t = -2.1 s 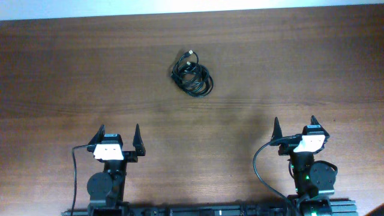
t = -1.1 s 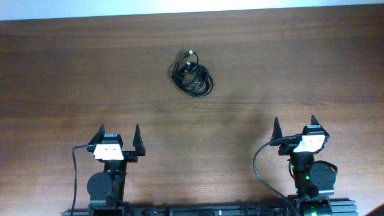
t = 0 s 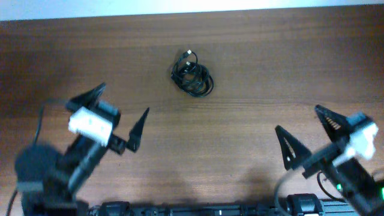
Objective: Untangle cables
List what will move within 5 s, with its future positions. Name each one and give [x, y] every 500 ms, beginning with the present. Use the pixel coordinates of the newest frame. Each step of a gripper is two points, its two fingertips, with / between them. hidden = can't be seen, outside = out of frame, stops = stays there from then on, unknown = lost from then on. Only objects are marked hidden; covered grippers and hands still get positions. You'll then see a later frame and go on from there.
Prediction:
black cable 1: [191, 73] [191, 73] [191, 73] [191, 73] [193, 76] [191, 72] [183, 68] [173, 64] [167, 64] [161, 65] [170, 62]
black cable 2: [193, 77] [193, 77] [193, 77] [193, 78] [195, 81] [199, 82] [195, 81] [188, 82] [187, 84] [187, 86] [197, 86]
black cable 3: [194, 79] [194, 79] [194, 79] [194, 79] [196, 81] [196, 82] [190, 84] [183, 88] [182, 100] [183, 112] [201, 115]
left gripper: [105, 83]/[149, 108] [149, 69]/[157, 77] [181, 55]/[182, 69] [191, 75]/[204, 78] [192, 75]/[198, 77] [194, 55]/[197, 58] outside outside outside outside outside
right gripper: [277, 127]/[317, 106] [229, 101]/[235, 93] [217, 101]/[220, 82] [225, 120]/[227, 114] [226, 121]/[228, 116] [221, 114]/[224, 109] [213, 114]/[215, 103] [201, 118]/[203, 97] [194, 115]/[197, 98] [188, 111]/[191, 101] [193, 100]/[195, 90]

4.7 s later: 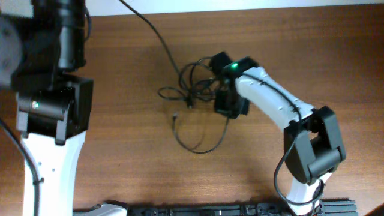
black cable 1: [173, 65] [169, 60] [174, 57] [191, 57] [211, 56] [193, 53] [178, 61] [109, 37] [65, 32] [55, 42] [49, 48]
black cable 2: [196, 83] [197, 88] [196, 96] [192, 108] [197, 118] [189, 107] [191, 107] stops
black cable 3: [198, 113] [203, 117] [203, 123] [193, 132] [217, 139] [215, 128] [219, 129] stops
left gripper: outside outside outside outside [158, 1]/[181, 26] [168, 1]/[190, 15] [159, 3]/[163, 6] [69, 4]/[73, 7] [29, 11]/[33, 17] [80, 14]/[84, 26] [120, 20]/[124, 36]
right gripper: [216, 107]/[217, 96] [182, 96]/[184, 88] [176, 69]/[180, 62] [214, 17]/[218, 11] outside outside [190, 11]/[196, 7] [210, 56]/[217, 44] [218, 84]/[225, 65] [212, 86]/[219, 64] [209, 88]/[216, 63]

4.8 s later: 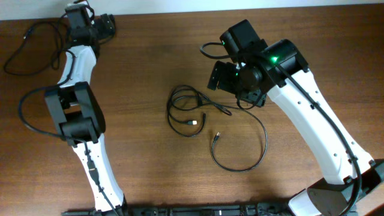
black cable 2: [193, 106] [193, 106] [193, 106] [193, 106] [193, 106] [193, 105] [157, 78] [99, 45] [62, 60] [59, 85] [63, 85]
left gripper: [110, 15]/[114, 31] [134, 27]/[140, 44] [158, 39]/[166, 57] [177, 67]/[195, 70] [192, 105]/[222, 86] [203, 97]/[217, 91] [161, 57]/[166, 56] [86, 15]/[91, 17] [16, 42]/[19, 45] [5, 97]/[9, 100] [23, 101]/[28, 101]
right gripper: [209, 88]/[216, 64] [209, 87]/[216, 63] [209, 86]/[216, 62] [245, 79]/[256, 57] [310, 67]/[329, 49] stops

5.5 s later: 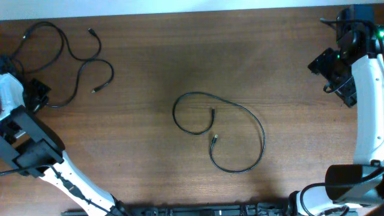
black cable 2: [67, 84] [64, 85] [58, 85] stops
black cable 3: [221, 130] [221, 130] [221, 130] [221, 130] [221, 130] [221, 130] [222, 130] [218, 119] [209, 100] [204, 88] [206, 89]
left gripper: [41, 106]/[46, 102] [37, 106]/[43, 102] [33, 102]/[38, 98] [67, 57]/[61, 86] [205, 78]/[202, 96] [221, 121]/[220, 135] [209, 149]/[222, 156] [208, 133]/[214, 137] [200, 106]/[207, 108] [195, 92]/[207, 94] [197, 102]/[214, 105]

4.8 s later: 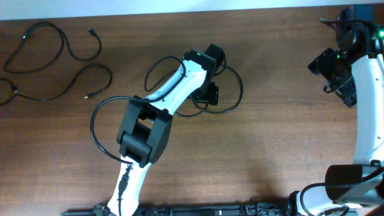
black cable 3: [205, 89] [207, 89] [205, 81] [123, 79] [71, 86] [52, 92] [60, 96] [75, 111] [83, 118] [89, 134] [93, 144]
left gripper: [195, 101]/[215, 104] [201, 104]/[211, 106] [197, 84]/[204, 84] [87, 65]/[93, 65] outside outside outside outside outside outside [45, 96]/[33, 118]

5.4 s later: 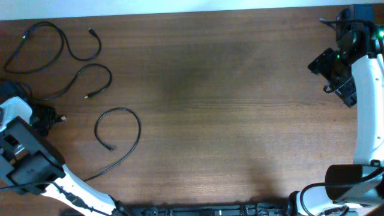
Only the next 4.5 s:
black cable 3: [93, 144] [62, 142] [45, 145] [41, 147] stops
left gripper: [56, 116]/[50, 127] [15, 110]/[17, 115] [23, 119]/[20, 128] [37, 120]/[29, 134] [64, 78]/[61, 89] [135, 57]/[134, 74] [177, 78]/[171, 102] [174, 108]/[166, 136] [170, 119]/[162, 150] [171, 117]/[162, 148]
right gripper: [310, 67]/[329, 49] [310, 67]/[329, 49] [310, 67]/[329, 49] [310, 67]/[329, 49] [310, 67]/[329, 49] [300, 80]/[316, 57] [288, 135]/[296, 112] [281, 158]/[286, 134] [276, 148]/[282, 123] [300, 173]/[307, 141]

